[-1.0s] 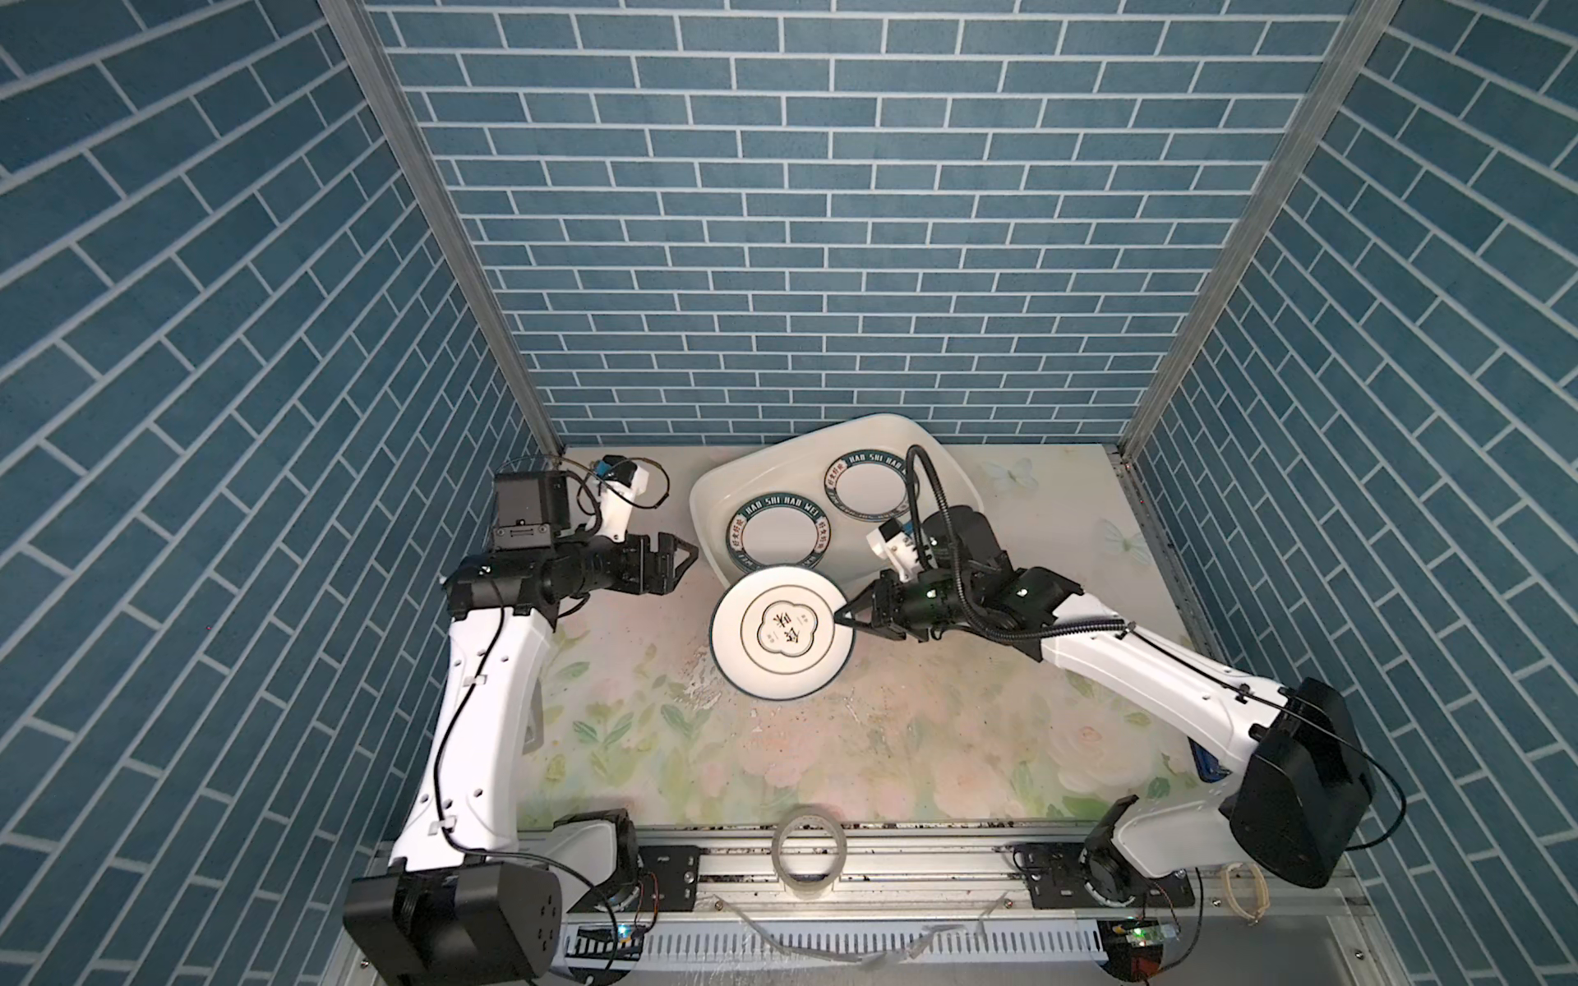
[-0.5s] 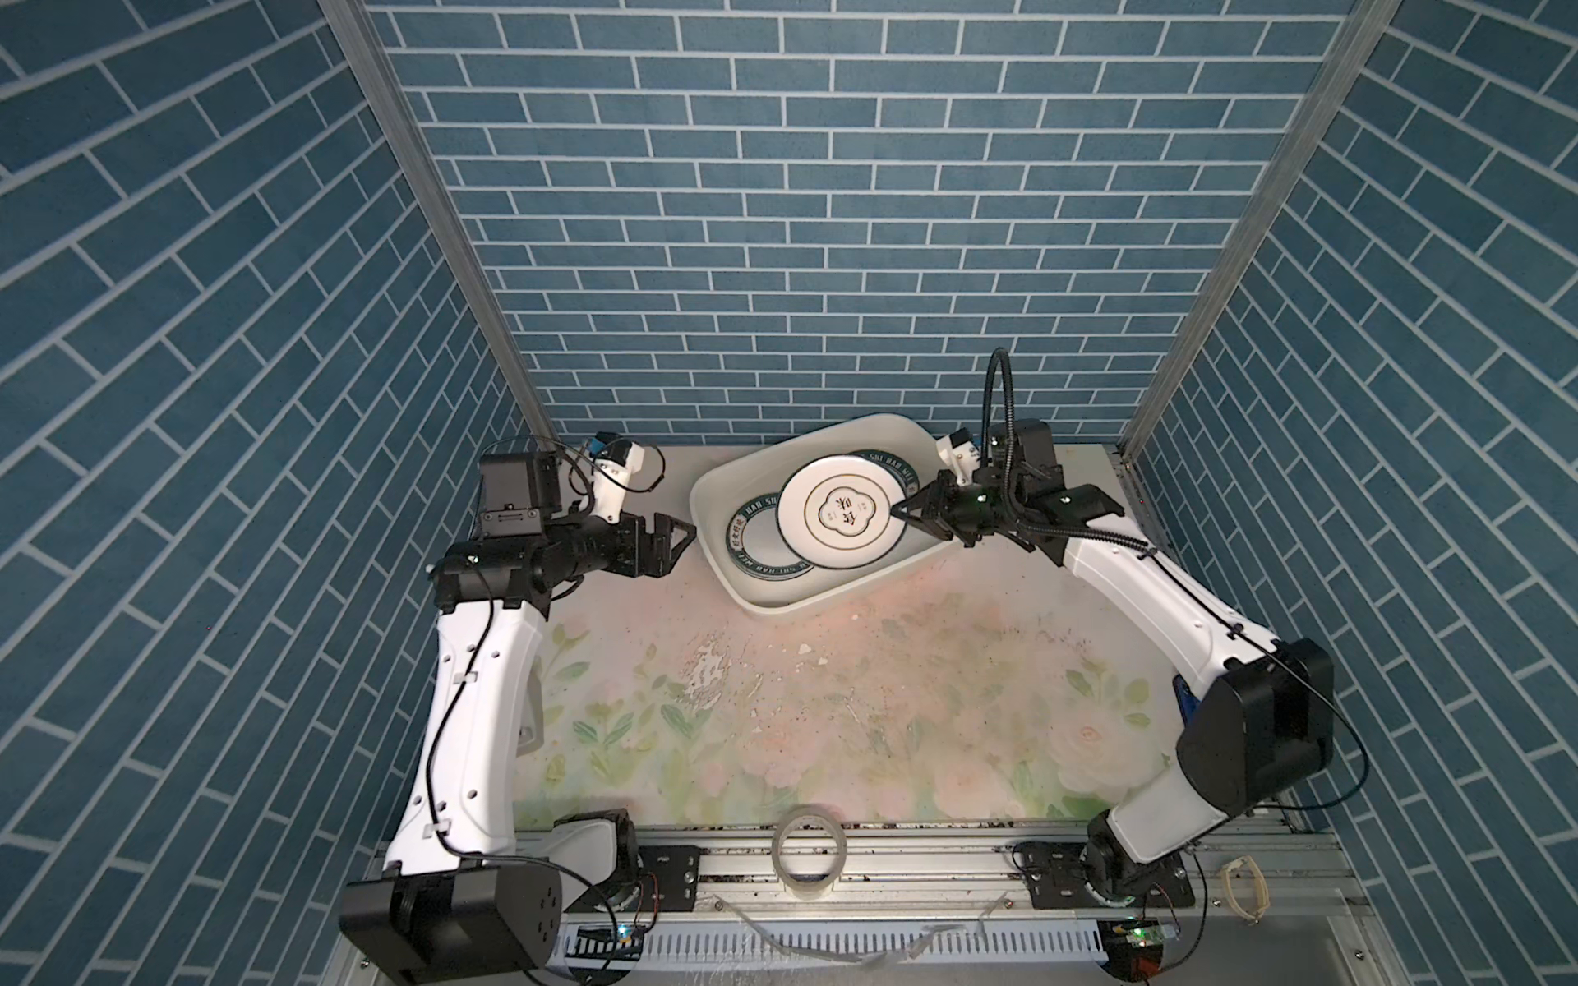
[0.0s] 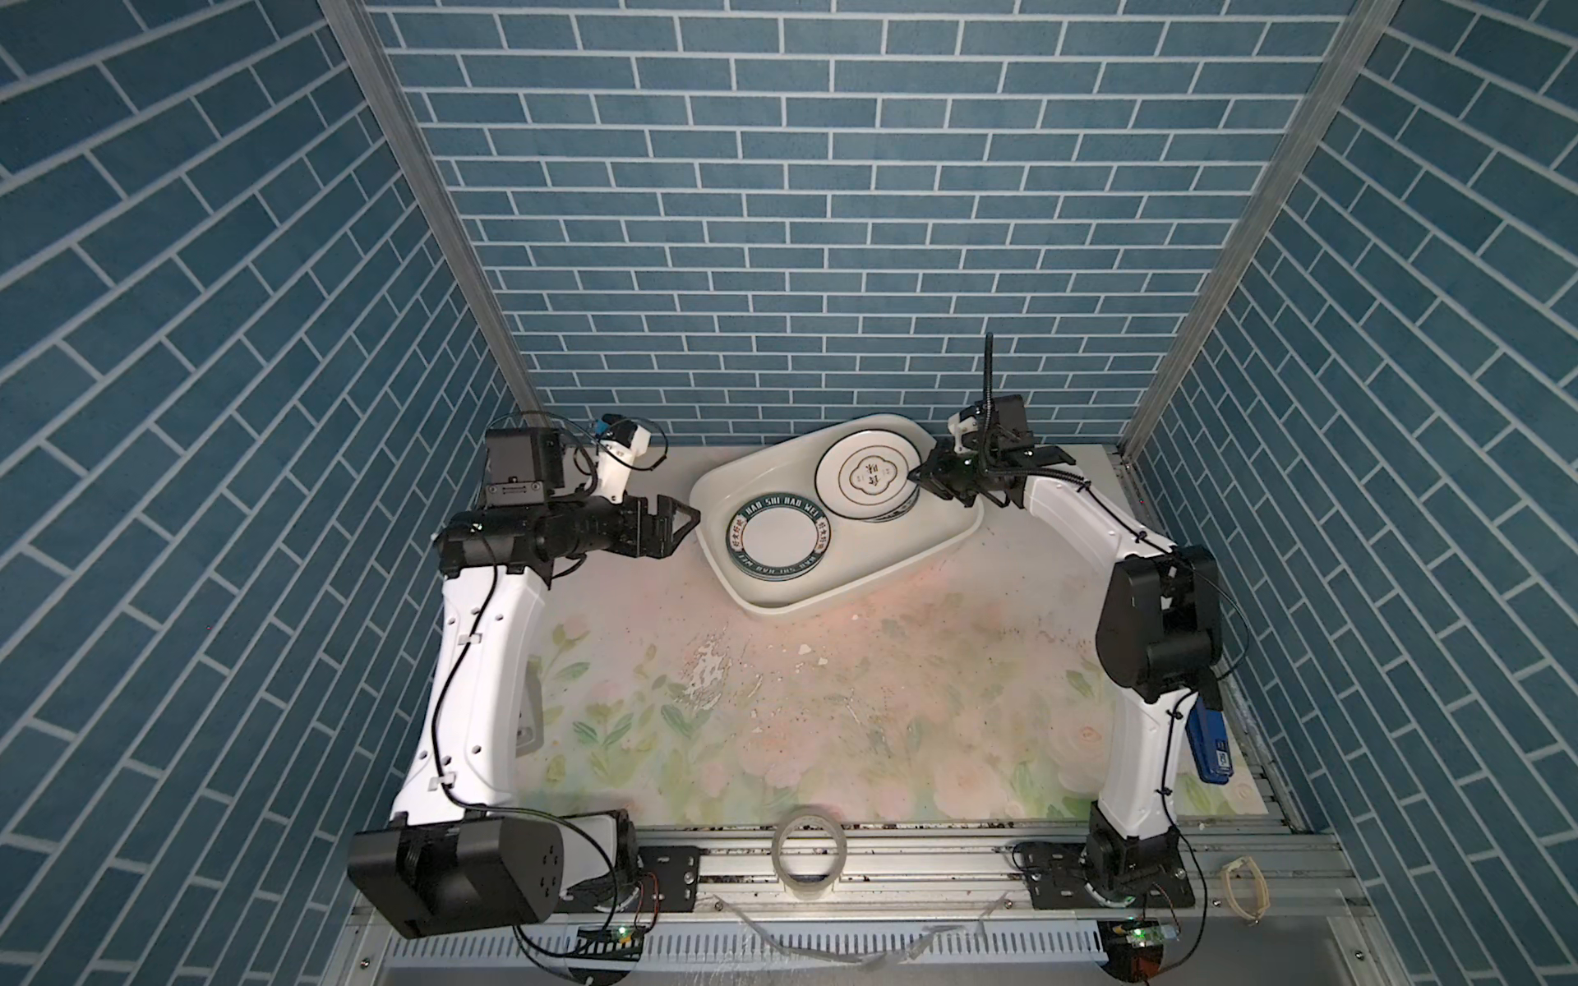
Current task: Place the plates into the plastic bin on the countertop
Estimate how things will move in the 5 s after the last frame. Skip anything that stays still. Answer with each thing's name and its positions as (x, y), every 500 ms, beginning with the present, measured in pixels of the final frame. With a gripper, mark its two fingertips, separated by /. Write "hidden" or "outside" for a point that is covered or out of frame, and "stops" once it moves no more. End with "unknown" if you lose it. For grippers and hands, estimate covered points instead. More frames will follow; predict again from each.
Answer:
robot's left gripper: (645, 507)/(697, 517) (657, 508)/(705, 518) (662, 513)/(708, 523) (662, 513)/(709, 523) (664, 515)/(710, 525) (663, 515)/(710, 526) (664, 517)/(710, 528) (663, 517)/(710, 529) (616, 509)/(679, 509) (595, 573)/(660, 564) (603, 597)/(665, 591)
robot's right gripper: (909, 475)/(910, 476) (916, 474)/(917, 475) (914, 477)/(915, 478) (913, 475)/(914, 476) (911, 481)/(913, 483) (910, 493)/(915, 497) (911, 491)/(917, 496) (911, 489)/(917, 495) (930, 419)/(946, 428) (988, 445)/(1037, 454) (1039, 527)/(1101, 539)

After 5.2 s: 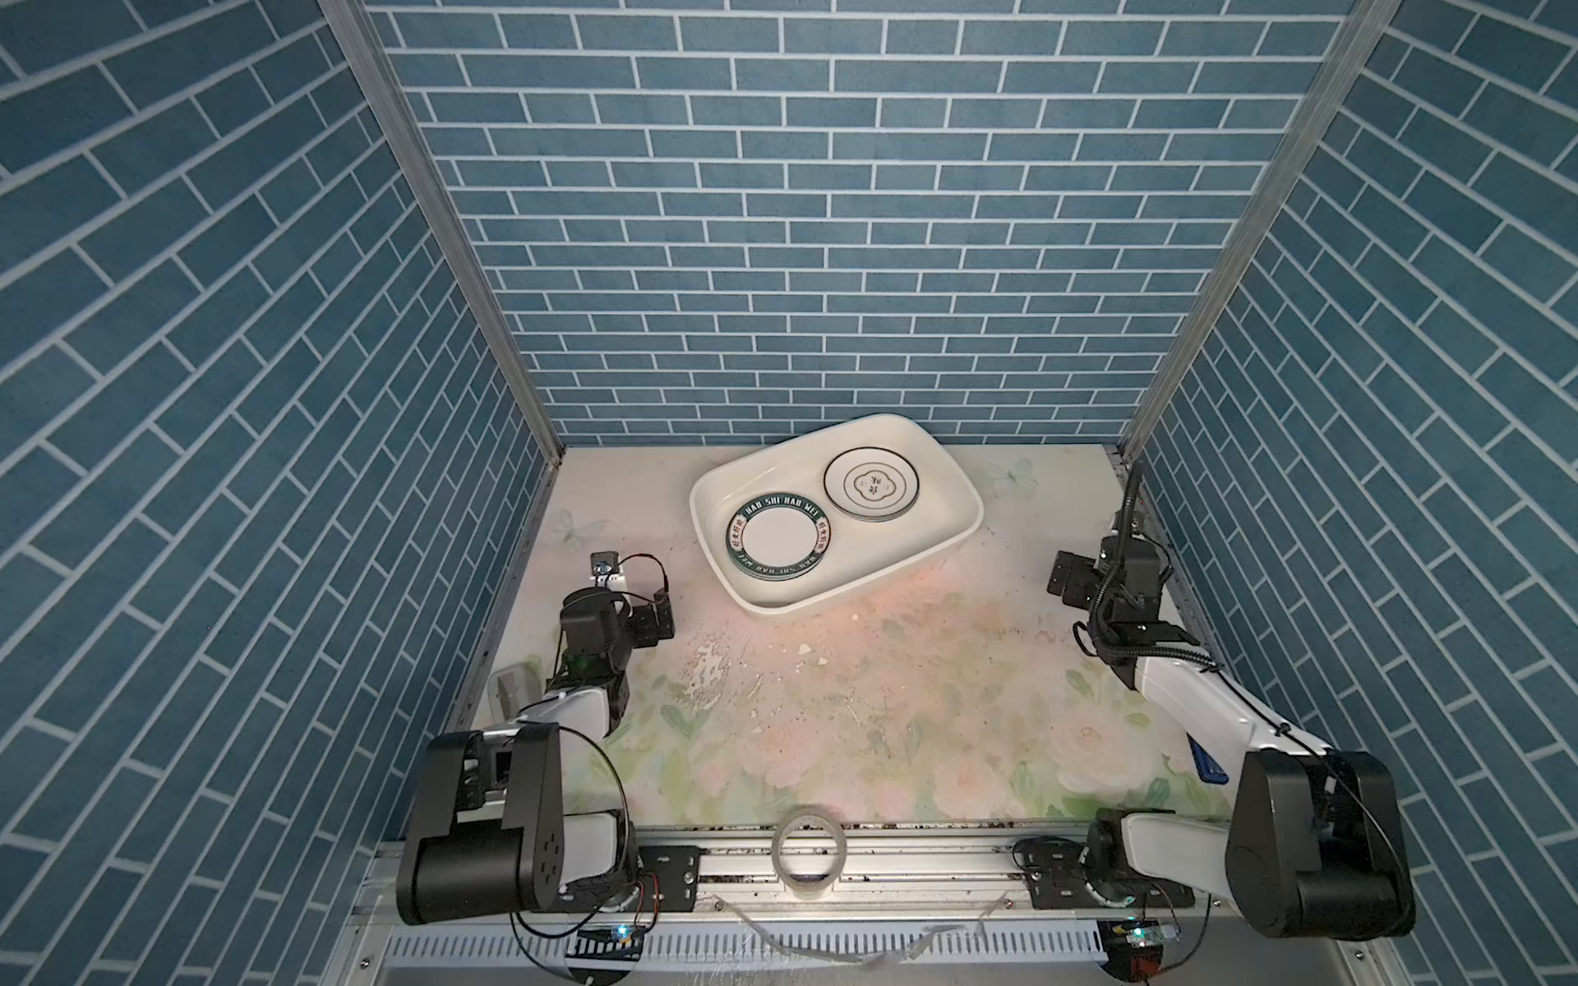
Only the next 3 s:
robot's left gripper: (602, 599)/(663, 593) (605, 605)/(665, 600) (616, 573)/(676, 573) (623, 579)/(683, 581) (624, 579)/(683, 582) (635, 580)/(693, 588) (628, 565)/(688, 571)

